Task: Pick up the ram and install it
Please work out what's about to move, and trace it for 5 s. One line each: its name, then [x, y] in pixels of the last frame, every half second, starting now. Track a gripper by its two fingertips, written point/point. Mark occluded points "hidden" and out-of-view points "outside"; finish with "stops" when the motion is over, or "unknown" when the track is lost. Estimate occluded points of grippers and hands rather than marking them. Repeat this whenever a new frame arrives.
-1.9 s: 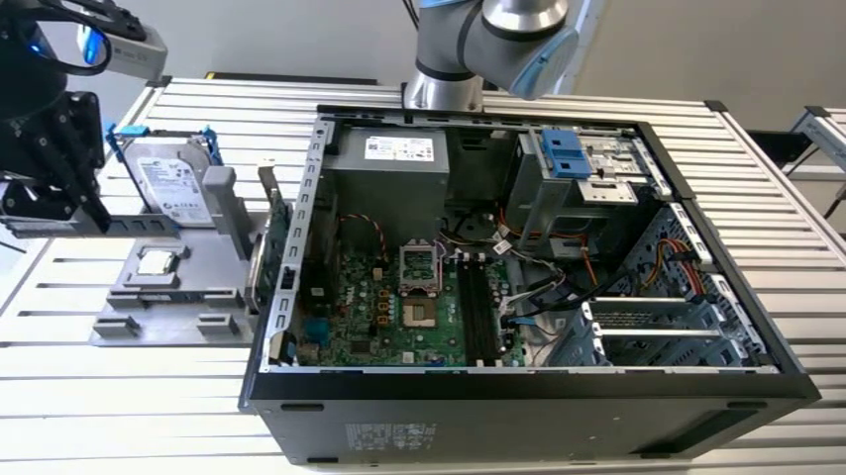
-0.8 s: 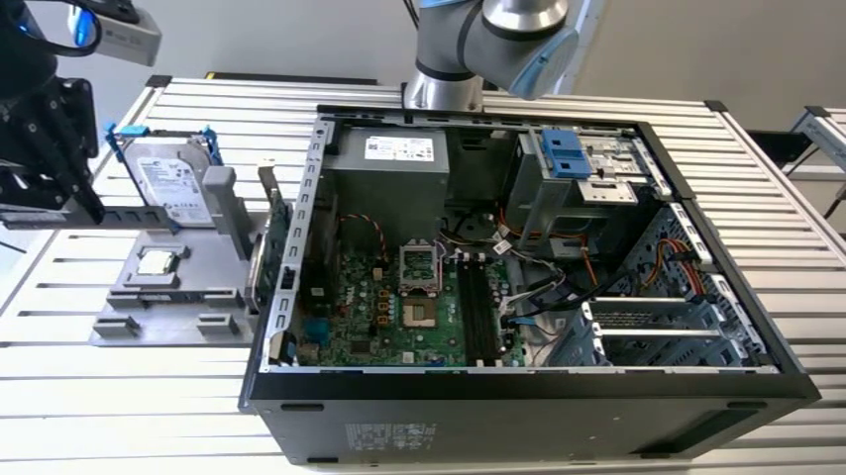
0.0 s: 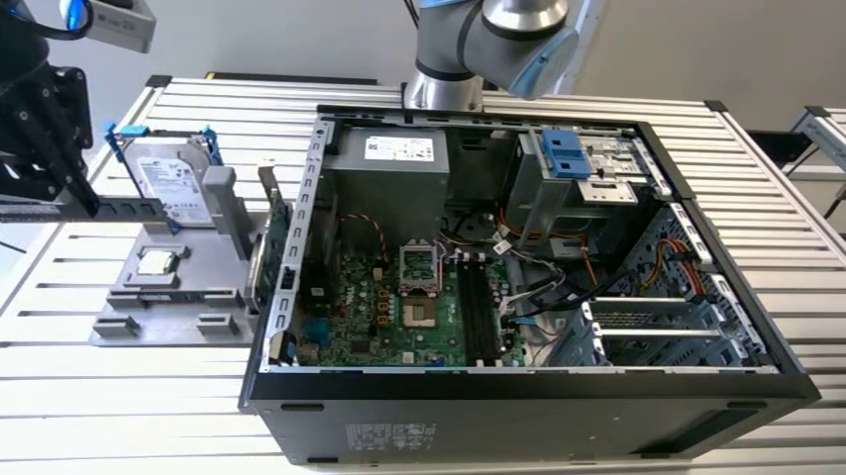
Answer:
RAM stick: [77, 210] [81, 210] [85, 210] [89, 210] [93, 210] [97, 210] [102, 210] [106, 210] [113, 210] [120, 209] [128, 208]
gripper: [85, 211]/[85, 211] [85, 211]/[85, 211] [89, 211]/[89, 211] [95, 211]/[95, 211] [100, 211]/[100, 211] [104, 211]/[104, 211] [109, 211]/[109, 211] [114, 211]/[114, 211] [122, 211]/[122, 211] [130, 210]/[130, 210] [138, 210]/[138, 210]

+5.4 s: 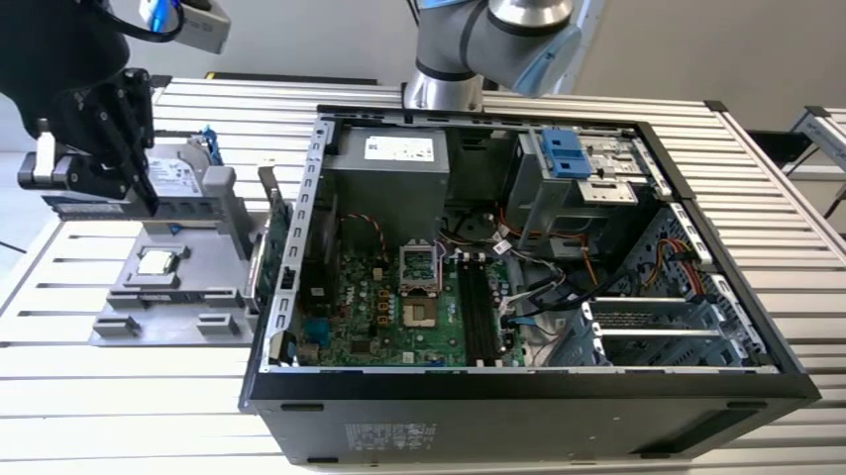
RAM stick: [133, 208] [141, 208] [148, 208] [156, 208] [163, 208] [169, 208] [176, 208] [183, 208] [190, 208] [198, 208] [206, 208]
gripper: [144, 210]/[144, 210] [151, 210]/[151, 210] [159, 210]/[159, 210] [167, 209]/[167, 209] [174, 209]/[174, 209] [180, 209]/[180, 209] [187, 209]/[187, 209] [193, 209]/[193, 209] [200, 209]/[200, 209] [207, 209]/[207, 209] [216, 209]/[216, 209]

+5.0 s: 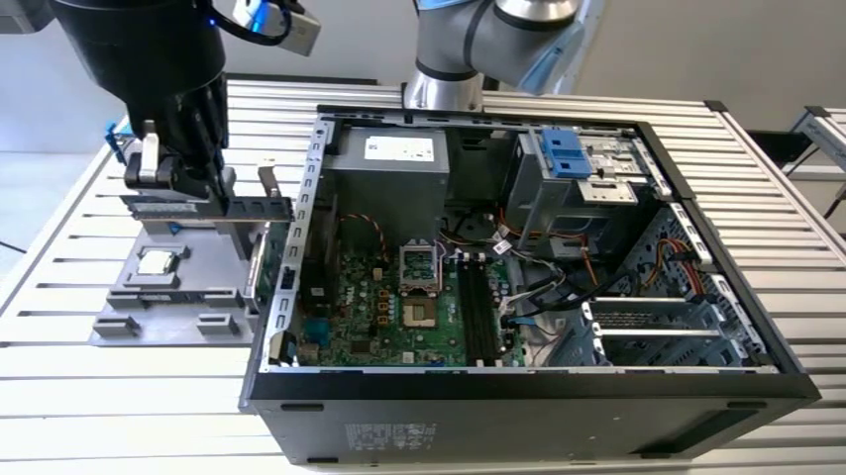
RAM stick: [206, 208] [214, 208] [223, 208] [231, 208] [238, 208] [246, 208] [254, 208] [262, 208] [271, 208] [279, 208] [286, 208]
gripper: [216, 209]/[216, 209] [225, 210]/[225, 210] [233, 210]/[233, 210] [240, 210]/[240, 210] [248, 210]/[248, 210] [256, 209]/[256, 209] [265, 209]/[265, 209] [273, 209]/[273, 209] [280, 209]/[280, 209] [287, 210]/[287, 210] [295, 210]/[295, 210]

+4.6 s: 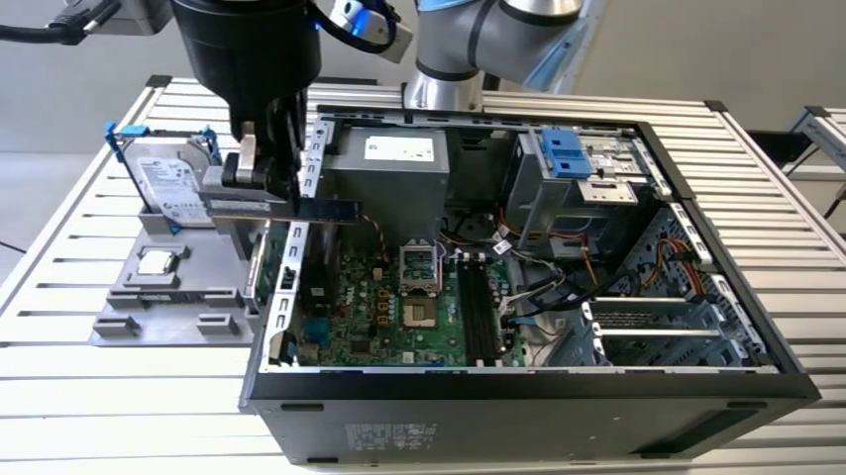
RAM stick: [280, 208] [287, 208] [294, 208] [301, 208] [307, 208] [312, 208] [316, 207] [322, 207] [327, 207] [332, 207] [338, 206]
gripper: [289, 210]/[289, 210] [296, 210]/[296, 210] [303, 210]/[303, 210] [310, 210]/[310, 210] [315, 210]/[315, 210] [319, 209]/[319, 209] [324, 209]/[324, 209] [328, 208]/[328, 208] [334, 208]/[334, 208] [339, 208]/[339, 208] [343, 208]/[343, 208]

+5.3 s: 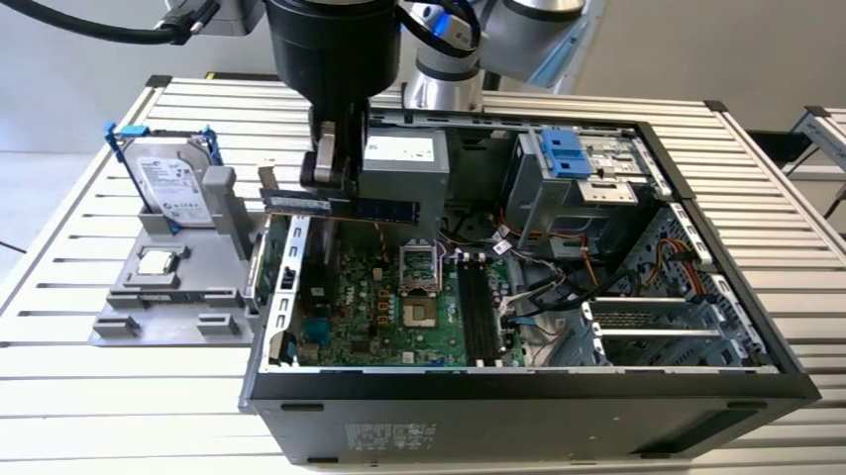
RAM stick: [341, 206] [345, 206] [350, 206] [357, 206] [363, 205] [369, 205] [375, 204] [382, 203] [389, 202] [397, 202] [406, 201]
gripper: [347, 209]/[347, 209] [350, 208]/[350, 208] [355, 208]/[355, 208] [362, 208]/[362, 208] [370, 207]/[370, 207] [377, 206]/[377, 206] [384, 205]/[384, 205] [390, 205]/[390, 205] [397, 204]/[397, 204] [405, 204]/[405, 204] [413, 203]/[413, 203]

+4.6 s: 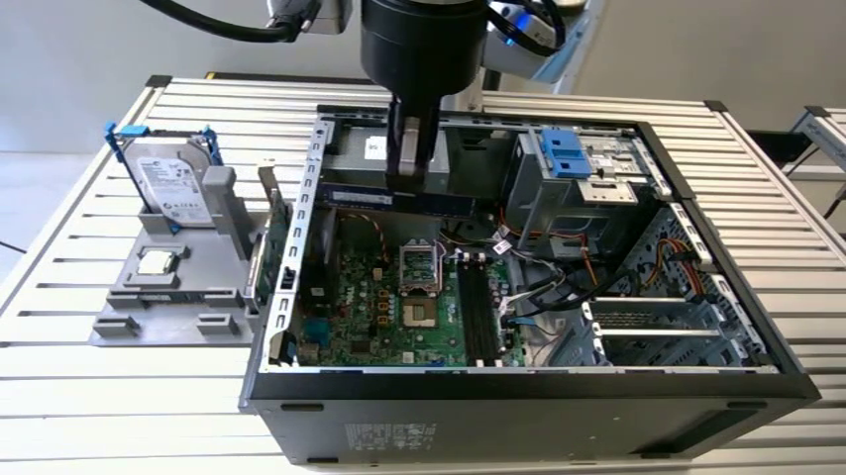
RAM stick: [399, 202] [408, 201] [416, 200] [423, 199] [429, 199] [435, 198] [442, 198] [448, 197] [455, 197] [461, 197] [468, 197]
gripper: [407, 203]/[407, 203] [415, 203]/[415, 203] [422, 202]/[422, 202] [429, 201]/[429, 201] [435, 201]/[435, 201] [442, 200]/[442, 200] [448, 200]/[448, 200] [454, 199]/[454, 199] [460, 199]/[460, 199] [467, 199]/[467, 199] [473, 198]/[473, 198]

